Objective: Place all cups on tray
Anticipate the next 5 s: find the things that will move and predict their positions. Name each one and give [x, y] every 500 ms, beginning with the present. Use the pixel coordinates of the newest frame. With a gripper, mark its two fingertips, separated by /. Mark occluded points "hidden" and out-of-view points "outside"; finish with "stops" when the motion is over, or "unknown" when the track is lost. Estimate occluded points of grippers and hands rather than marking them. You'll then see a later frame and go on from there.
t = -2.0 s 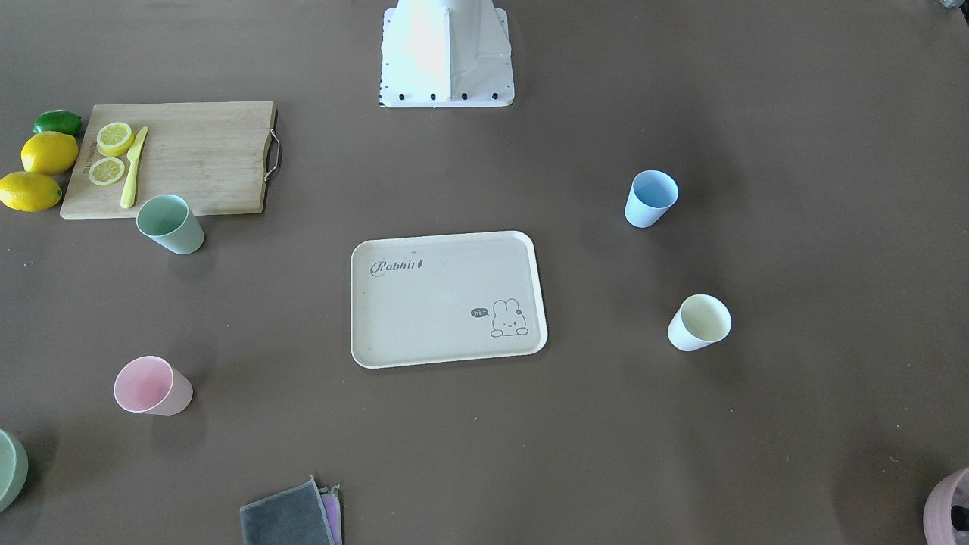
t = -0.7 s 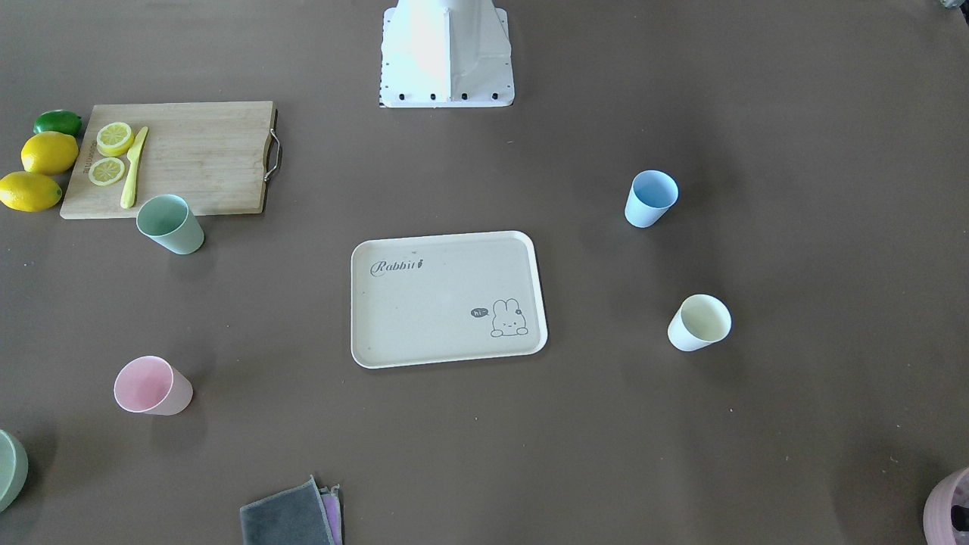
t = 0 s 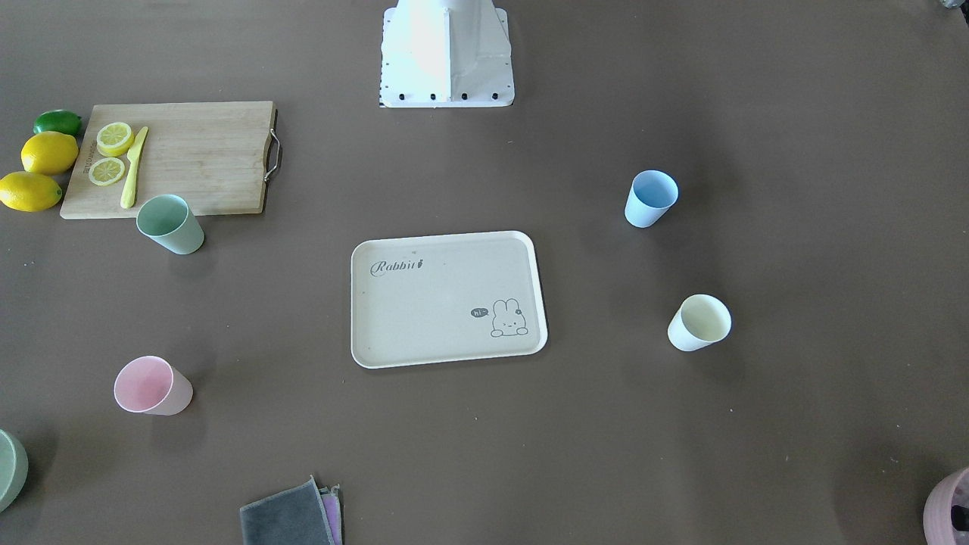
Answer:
robot's right gripper: outside outside outside outside outside outside outside outside outside [25, 234]/outside [126, 230]/[68, 244]

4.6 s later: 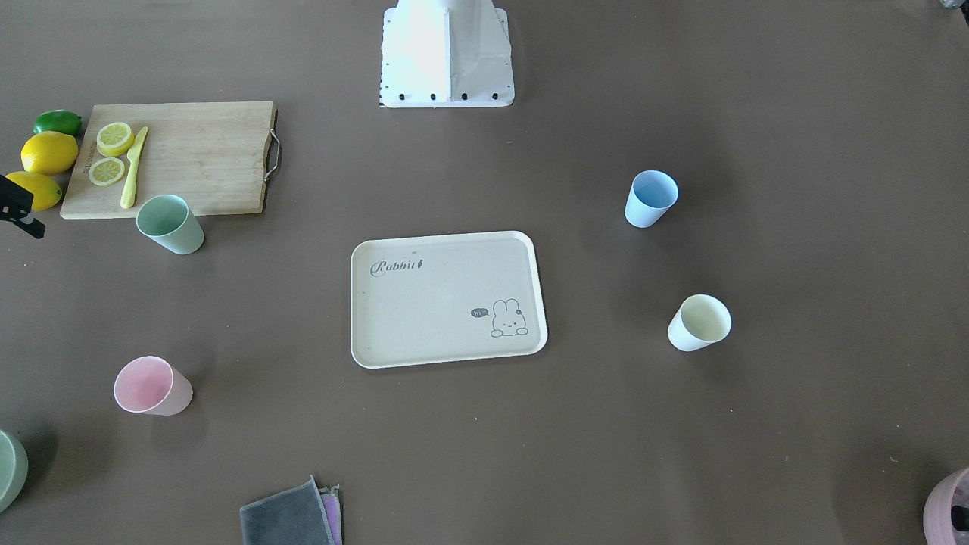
green cup: [170, 224] [170, 224] [170, 224] [170, 224] [170, 224] [170, 224] [180, 223] [198, 221] [222, 221] [264, 225] [306, 229]
robot's left gripper: outside outside outside/[947, 226] [922, 241]/[871, 231] [884, 239]/[834, 227] [850, 235]/[801, 222] [846, 235]/[797, 222] [831, 234]/[782, 221] [758, 218]/[711, 206] [705, 211]/[660, 198] [686, 213]/[646, 203]
robot's right gripper: [42, 234]/outside [131, 227]/[74, 240] [151, 213]/[96, 223] [155, 216]/[100, 223] [176, 217]/[123, 223] [180, 227]/[148, 230] [159, 225]/[157, 226] [158, 221]/[157, 221] [211, 231]/[210, 231] [265, 234]/[264, 234] [289, 236]/[287, 237]

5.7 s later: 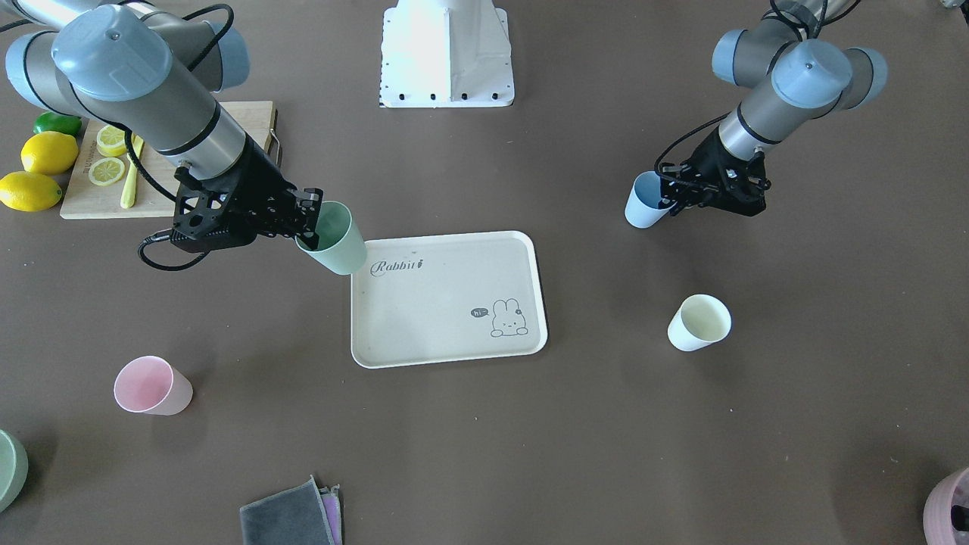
green cup: [332, 238] [346, 247] [364, 254] [391, 258] stops
blue cup: [651, 198] [631, 197] [608, 198] [581, 209] [547, 222] [528, 233] [514, 243] [500, 253] stops
robot's left gripper: [669, 213]/[659, 210] [653, 196]/[652, 196] [622, 207]/[621, 207] [600, 215]/[598, 215] [567, 230]/[565, 229] [527, 233]/[525, 233] [512, 247]/[510, 247] [518, 255]/[515, 255] [536, 245]/[492, 243] [573, 238]/[516, 233] [660, 235]/[599, 223]
robot's right gripper: [316, 245]/[314, 245] [324, 249]/[322, 249] [345, 259]/[343, 259] [376, 262]/[374, 262] [383, 268]/[362, 269] [372, 260]/[315, 263] [290, 282]/[228, 284] [162, 326]/[92, 329] [87, 356]/[14, 359] [104, 372]/[34, 377] [136, 371]/[70, 376]

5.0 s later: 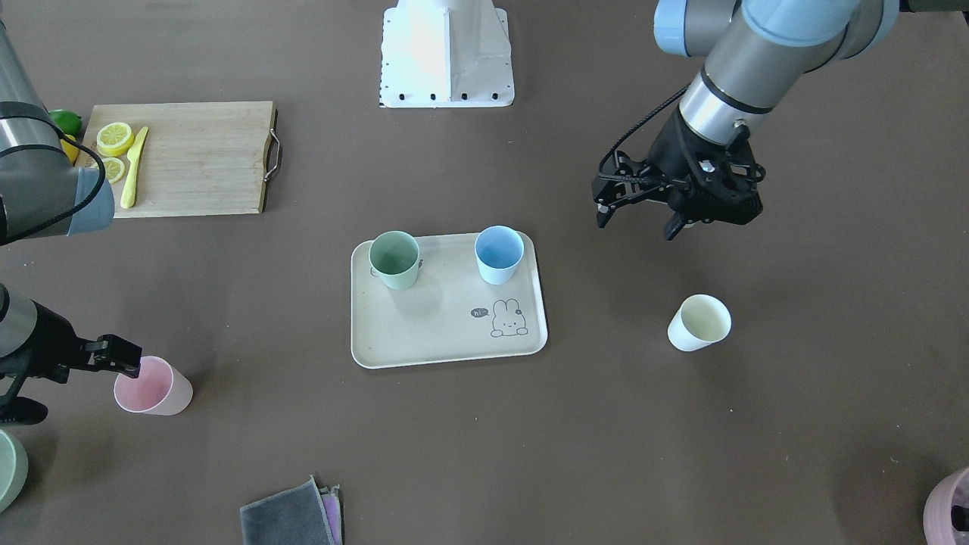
pink cup: [153, 386] [160, 379] [167, 371] [176, 362] [201, 339] [226, 317] [276, 299] [344, 285] [367, 293] [381, 304] [387, 312]
cream cup: [700, 322] [700, 322] [700, 322] [700, 322] [700, 322] [700, 322] [700, 322] [700, 322] [678, 323] [649, 322] [605, 312]
robot's left gripper: [660, 235]/[599, 223] [754, 251]/[688, 235] [833, 265]/[765, 249] [849, 285]/[782, 269] [832, 311]/[769, 300] [761, 315]/[705, 305] [748, 328]/[694, 319] [728, 334]/[705, 330] [706, 331]/[704, 331] [669, 331]/[667, 331] [617, 316]/[615, 315]
robot's right gripper: [136, 371]/[70, 376] [144, 378]/[88, 384] [146, 378]/[123, 381] [152, 366]/[150, 366] [165, 327]/[163, 328] [196, 311]/[194, 311] [247, 304]/[245, 304] [325, 286]/[323, 286] [346, 286]/[344, 286] [362, 306]/[361, 306] [375, 320]/[373, 320]

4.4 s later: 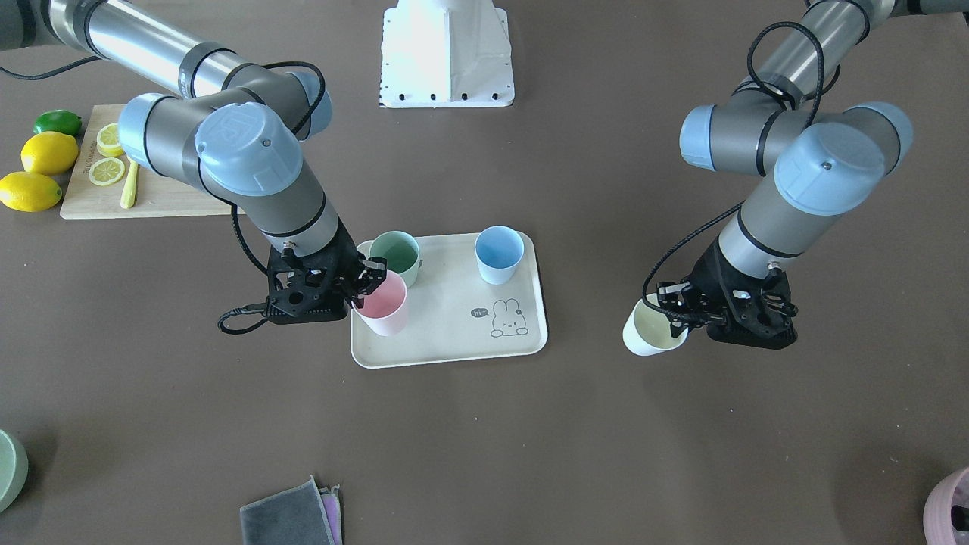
pink cup: [380, 303] [386, 311] [392, 319] [397, 325] stops
cream cup: [656, 324] [611, 314] [567, 304] [527, 296] [516, 299] [505, 302] [497, 304] stops
robot's left gripper: [676, 332]/[674, 332] [624, 318]/[623, 318] [583, 309]/[581, 309] [543, 299]/[541, 299] [514, 304]/[512, 304] [537, 309]/[498, 307] [601, 320]/[540, 309] [716, 335]/[652, 325] [857, 335]/[789, 325] outside/[943, 289] outside
robot's right gripper: [360, 303]/[358, 303] [374, 319]/[372, 319] [391, 317]/[363, 320] [389, 315]/[328, 319] [349, 331]/[286, 338] [265, 352]/[198, 364] [182, 361]/[114, 371] [67, 355]/outside outside outside outside

